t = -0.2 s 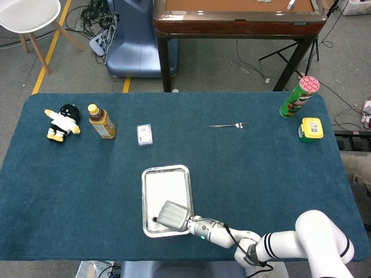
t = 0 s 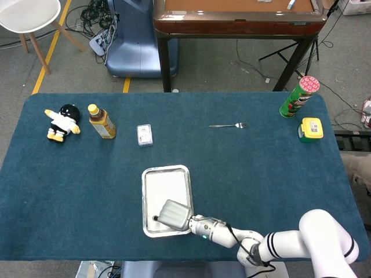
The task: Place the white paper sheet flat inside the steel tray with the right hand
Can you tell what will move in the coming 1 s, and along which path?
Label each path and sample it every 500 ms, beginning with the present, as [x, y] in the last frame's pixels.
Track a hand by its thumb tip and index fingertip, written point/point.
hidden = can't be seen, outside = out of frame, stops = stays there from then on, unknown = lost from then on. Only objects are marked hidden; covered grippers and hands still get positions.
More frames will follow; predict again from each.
right robot hand: [170, 224]/[155, 218] [181, 220]/[163, 209] [210, 212]/[195, 193]

